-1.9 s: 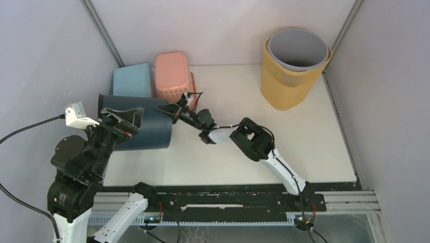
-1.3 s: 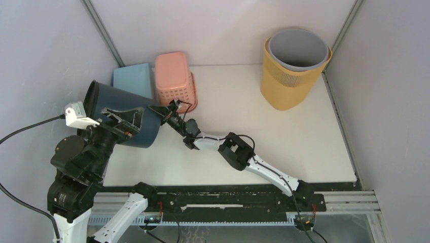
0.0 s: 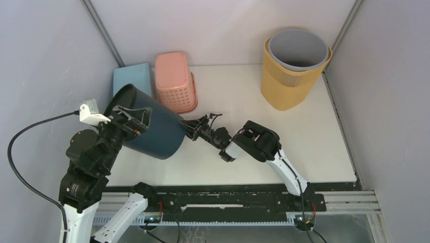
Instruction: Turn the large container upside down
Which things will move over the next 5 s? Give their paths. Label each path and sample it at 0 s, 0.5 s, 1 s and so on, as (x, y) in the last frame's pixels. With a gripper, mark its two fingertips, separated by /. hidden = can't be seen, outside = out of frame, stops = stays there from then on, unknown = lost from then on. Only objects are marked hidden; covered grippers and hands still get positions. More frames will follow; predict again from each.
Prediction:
dark blue round bin: (144, 122) (153, 125) (163, 129) (172, 135) (177, 133) (185, 119) (201, 109) (205, 100) (201, 89) (202, 77) (203, 66)
pink perforated basket: (175, 83) (175, 83) (175, 83) (175, 83) (175, 83) (175, 83) (175, 81) (172, 79) (168, 76) (166, 76) (165, 77)
robot's left gripper: (134, 115)/(150, 107) (132, 117)/(149, 107) (140, 115)/(157, 104) (156, 116)/(171, 107) (182, 104)/(196, 99) (211, 94)/(225, 91) (232, 93)/(243, 91) (218, 87)/(229, 91) (178, 93)/(193, 95) (181, 101)/(197, 100) (180, 105)/(196, 104)
robot's right gripper: (178, 122)/(177, 125) (186, 125)/(186, 128) (195, 132)/(195, 138) (211, 135)/(214, 143) (220, 137)/(227, 141) (222, 150)/(231, 150) (219, 157)/(230, 155) (195, 156)/(204, 153) (193, 125)/(203, 126) (199, 97)/(208, 101) (212, 92)/(222, 94)

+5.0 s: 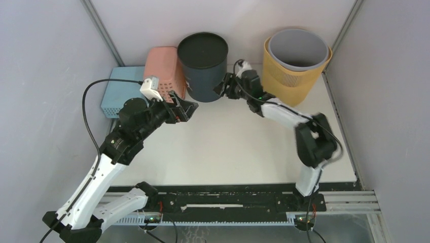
grey round bin: (294, 64) (294, 64) (294, 64) (294, 64) (294, 63) (295, 63) (303, 55) (311, 45) (297, 51) (232, 119) (205, 140)
large yellow slotted bin: (294, 70) (294, 70) (294, 70) (294, 70) (294, 70) (294, 70) (290, 74) (283, 76) stops
robot's left gripper: (180, 105)/(196, 104) (183, 108)/(199, 106) (183, 109)/(199, 107) (184, 109)/(201, 108) (188, 112)/(204, 110) (188, 112)/(204, 111) (186, 114)/(203, 113) (186, 116)/(202, 114) (185, 117)/(201, 116) (166, 118)/(183, 115) (158, 131)/(174, 126)
robot's right gripper: (213, 89)/(223, 91) (267, 42)/(276, 42) (270, 50)/(280, 50) (267, 51)/(275, 52) (270, 49)/(275, 50) (272, 48)/(273, 48) (278, 41)/(279, 41) (303, 15)/(304, 15) (314, 26)/(315, 26) (229, 91)/(230, 90) (184, 119)/(184, 119)

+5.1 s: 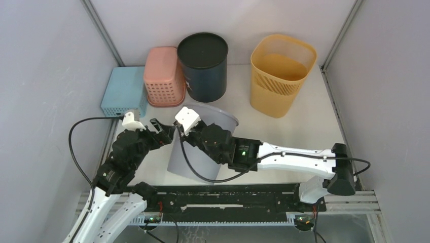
grey round bin: (202, 142) (199, 137) (196, 137) (194, 139) (195, 145) (204, 137) (206, 141) (199, 138) (175, 122) (157, 113) (148, 114)
robot's left gripper: (157, 132)/(174, 126) (158, 133)/(174, 128) (165, 140)/(180, 134) (166, 139)/(181, 133) (164, 138)/(180, 132) (159, 134)/(175, 127) (164, 133)/(181, 127) (163, 130)/(179, 123) (126, 112)/(142, 104) (129, 117)/(147, 109) (132, 117)/(150, 109)
robot's right gripper: (182, 122)/(182, 122) (198, 110)/(204, 106) (215, 92)/(221, 88) (204, 115)/(206, 111) (216, 130)/(216, 130) (229, 137)/(229, 136) (224, 150)/(227, 148) (211, 148)/(211, 148) (190, 119)/(190, 119) (168, 114)/(168, 114) (164, 114)/(164, 115)

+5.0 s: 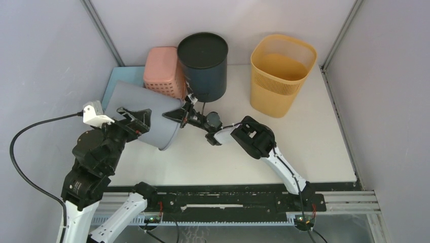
grey round bin: (148, 114) (155, 111) (164, 112) (171, 112) stops
large yellow slotted bin: (281, 76) (281, 76) (281, 76) (281, 76) (281, 76) (281, 76) (280, 79) (277, 86) (274, 93) (252, 115) (247, 112)
robot's left gripper: (132, 117)/(150, 109) (136, 116)/(153, 107) (139, 115)/(156, 107) (144, 113)/(161, 105) (151, 113)/(168, 105) (160, 117)/(177, 111) stops
robot's right gripper: (163, 114)/(163, 114) (182, 117)/(180, 121) (190, 121)/(190, 126) (200, 131)/(207, 140) (219, 107)/(233, 107) (247, 54)/(265, 49) (247, 70)/(261, 66) (256, 73)/(256, 73) (262, 77)/(262, 77) (268, 89)/(268, 89) (273, 89)/(273, 89)

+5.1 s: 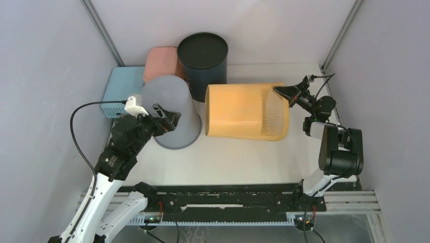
grey round bin: (171, 111) (167, 112) (152, 117) (140, 123) (134, 125) stops
large yellow slotted bin: (247, 111) (235, 102) (221, 103) (209, 105) (206, 107) (210, 108) (217, 113) (223, 123) (235, 128) (256, 123) (267, 136)
robot's left gripper: (164, 118)/(180, 113) (165, 117)/(181, 112) (160, 119)/(177, 114) (150, 115)/(168, 109) (152, 111)/(170, 103) (160, 106)/(176, 98) (170, 99)/(186, 91) (185, 93)/(202, 87) (202, 93)/(219, 90) (219, 94)/(237, 93) (209, 98)/(228, 97)
robot's right gripper: (273, 88)/(273, 88) (264, 77)/(264, 77) (257, 70)/(257, 70) (239, 72)/(239, 72) (232, 83)/(232, 83) (235, 83)/(229, 94) (241, 88)/(237, 100) (243, 108)/(249, 119) (249, 110)/(257, 121) (278, 98)/(288, 109) (290, 92)/(305, 101)

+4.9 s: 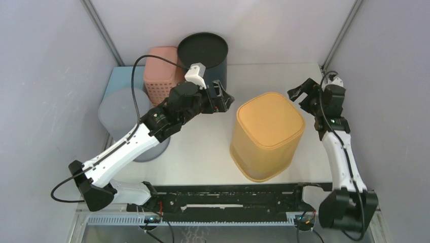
grey round bin: (134, 125) (134, 125) (134, 125) (136, 125) (146, 123) (168, 118) (212, 106) (238, 101) (240, 101) (246, 96) (262, 83)
large yellow slotted bin: (267, 136) (267, 137) (269, 137) (301, 131) (324, 129) (324, 129) (325, 130) (325, 130) (327, 129) (330, 127) (330, 125)
robot's left gripper: (214, 98)/(233, 97) (169, 96)/(189, 95) (141, 107)/(162, 100) (102, 109)/(120, 93) (95, 116)/(110, 98) (132, 104)/(146, 91) (186, 90)/(202, 83) (214, 77)/(231, 73) (210, 115)/(227, 116) (221, 120)/(237, 121) (232, 82)/(248, 82)
robot's right gripper: (289, 92)/(303, 101) (268, 111)/(281, 106) (204, 176)/(214, 160) (232, 132)/(248, 130) (253, 119)/(269, 121) (248, 127)/(264, 126) (256, 125)/(272, 126) (249, 153)/(265, 151) (268, 154)/(283, 164) (282, 142)/(294, 157) (286, 147)/(298, 162)

